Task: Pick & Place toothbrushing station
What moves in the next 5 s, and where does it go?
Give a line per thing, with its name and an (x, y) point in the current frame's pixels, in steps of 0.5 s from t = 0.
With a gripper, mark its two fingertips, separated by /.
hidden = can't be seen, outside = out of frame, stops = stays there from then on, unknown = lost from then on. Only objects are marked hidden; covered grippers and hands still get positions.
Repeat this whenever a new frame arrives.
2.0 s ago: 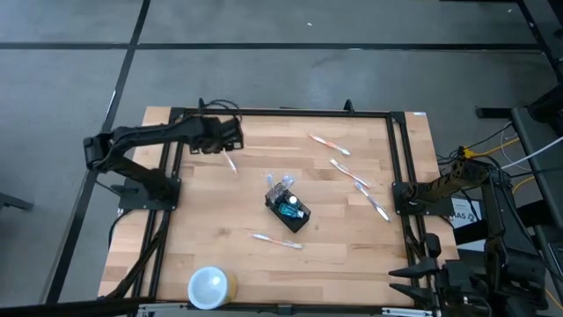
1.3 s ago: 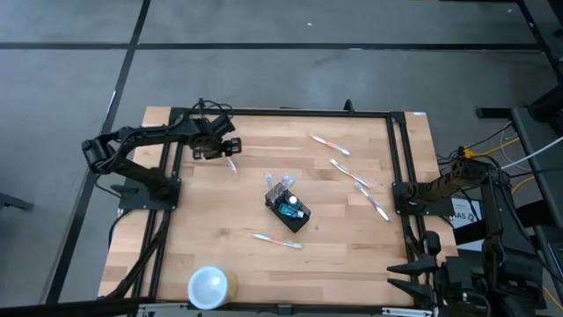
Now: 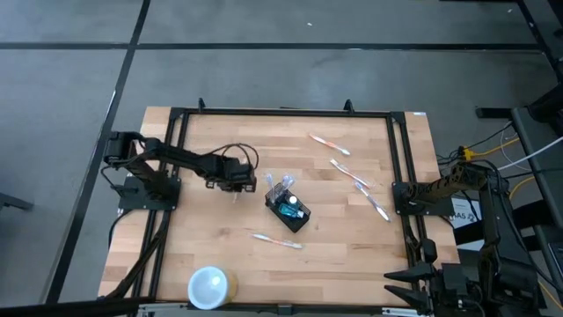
wrapped orange and white toothbrush: (238, 183) (242, 194) (247, 205) (247, 214) (248, 211) (256, 196) (273, 170) (285, 191) (308, 200) (314, 199) (309, 202)
robot's left gripper: (236, 189)/(237, 189) (258, 196)/(258, 196) (261, 212)/(261, 212) (249, 229)/(248, 231) (253, 226)/(252, 227) (256, 216)/(255, 218) (261, 217)/(260, 222) (234, 188)/(234, 196) (218, 167)/(218, 174) stops
robot's right gripper: (385, 285)/(384, 275) (375, 279)/(375, 270) (330, 261)/(329, 251) (264, 215)/(263, 206) (249, 203)/(247, 194) (244, 203)/(244, 201) (264, 168)/(264, 166) (277, 192)/(277, 191) (307, 195)/(307, 194) (315, 191)/(315, 190) (305, 198)/(305, 197)

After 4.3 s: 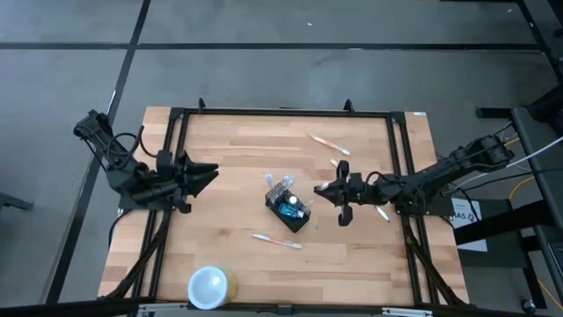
wrapped orange and white toothbrush: (316, 197) (311, 201) (304, 203) (305, 205) stops
robot's left gripper: (219, 166)/(219, 172) (221, 168)/(221, 174) (220, 174)/(220, 180) (218, 178)/(218, 184) (216, 175)/(216, 182) (218, 167)/(220, 173) (220, 169)/(221, 176) (213, 168)/(213, 175) (203, 151)/(203, 157) stops
robot's right gripper: (315, 190)/(315, 189) (310, 195)/(310, 194) (301, 196)/(301, 194) (305, 194)/(305, 186) (327, 169)/(330, 162) (346, 140)/(352, 140) (344, 130)/(349, 136) (341, 128)/(342, 135) (347, 144)/(349, 151) (341, 148)/(344, 155) (347, 152)/(350, 159)

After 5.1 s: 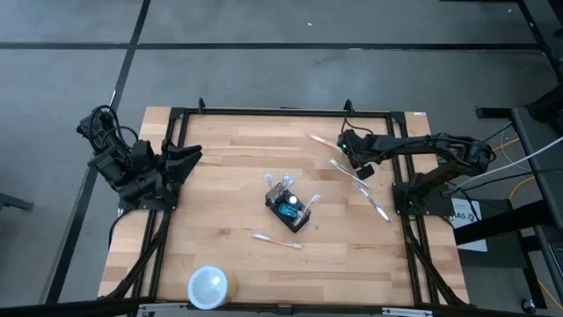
wrapped orange and white toothbrush: (329, 144) (328, 142) (327, 141) (314, 138) (314, 138) (314, 138) (314, 138) (315, 138) (317, 138) (309, 141) hidden
robot's left gripper: (202, 147)/(202, 153) (202, 148)/(202, 153) (202, 148)/(202, 154) (202, 151)/(201, 157) (203, 154)/(202, 160) (204, 153)/(203, 159) (203, 151)/(203, 157) (209, 158)/(208, 165) (209, 156)/(209, 163) (210, 160)/(210, 167) (206, 169)/(205, 178)
robot's right gripper: (346, 152)/(349, 158) (350, 149)/(353, 154) (347, 149)/(347, 149) (335, 144)/(335, 144) (335, 141)/(338, 145) (334, 141)/(339, 148) (338, 144)/(342, 151) (332, 146)/(336, 153) (338, 145)/(339, 147) (327, 142)/(327, 142) (326, 140)/(326, 140)

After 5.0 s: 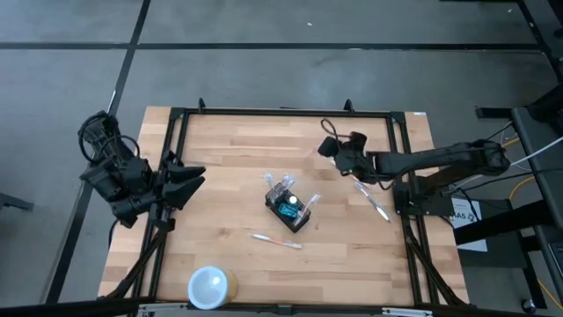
wrapped orange and white toothbrush: hidden (327, 165) (309, 188) (311, 206) (309, 209) stops
robot's left gripper: (206, 169)/(205, 178) (199, 181)/(197, 189) (193, 191)/(190, 200) (191, 193)/(188, 203) (191, 193)/(188, 203) (191, 193)/(188, 203) (190, 194)/(187, 203) (188, 196)/(185, 206) (186, 199)/(183, 209) (186, 199)/(183, 209) (188, 192)/(186, 202)
robot's right gripper: (326, 140)/(326, 140) (328, 152)/(328, 152) (318, 182)/(318, 182) (324, 198)/(324, 198) (321, 201)/(321, 201) (315, 209)/(315, 209) (312, 214)/(312, 214) (311, 209)/(312, 209) (309, 202)/(320, 200) (329, 167)/(338, 163) (356, 125)/(362, 120)

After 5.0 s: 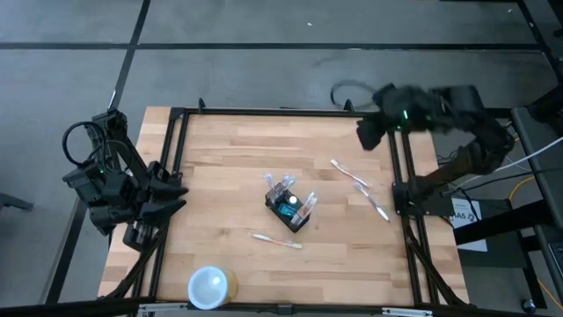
wrapped orange and white toothbrush: (350, 173) (350, 173) (350, 173) (350, 173) (350, 173) (349, 172) (339, 172) (321, 188) (303, 205) (295, 210) (290, 214)
robot's left gripper: (188, 192)/(186, 202) (196, 180)/(195, 189) (202, 166)/(203, 174) (203, 161)/(204, 168) (204, 160)/(205, 167) (201, 156)/(202, 163) (197, 160)/(197, 168) (190, 173)/(189, 182) (185, 186)/(183, 196) stops
robot's right gripper: (356, 125)/(362, 120) (346, 140)/(349, 135) (338, 151)/(341, 148) (332, 158)/(336, 154) (329, 160)/(332, 156) (328, 159)/(329, 158) (318, 148)/(318, 147) (317, 150)/(317, 150) (297, 187)/(297, 187) (285, 192)/(285, 192) (283, 194)/(283, 194)

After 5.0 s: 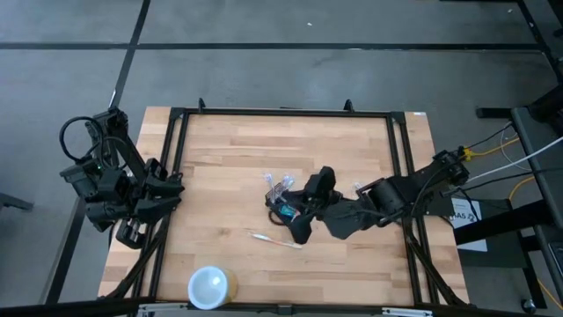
wrapped orange and white toothbrush: (289, 214) (282, 226) (276, 239) (273, 243) (275, 230) (287, 216) (295, 211) (297, 220) stops
robot's left gripper: (184, 189)/(181, 199) (180, 195)/(177, 205) (179, 197)/(176, 207) (183, 194)/(180, 204) (185, 190)/(184, 199) (190, 183)/(189, 192) (190, 178)/(190, 186) stops
robot's right gripper: (283, 195)/(283, 195) (276, 212)/(276, 212) (247, 246)/(247, 246) (252, 232)/(252, 232) (260, 216)/(260, 216) (279, 202)/(279, 202) (292, 190)/(292, 190) (295, 208)/(295, 208) stops

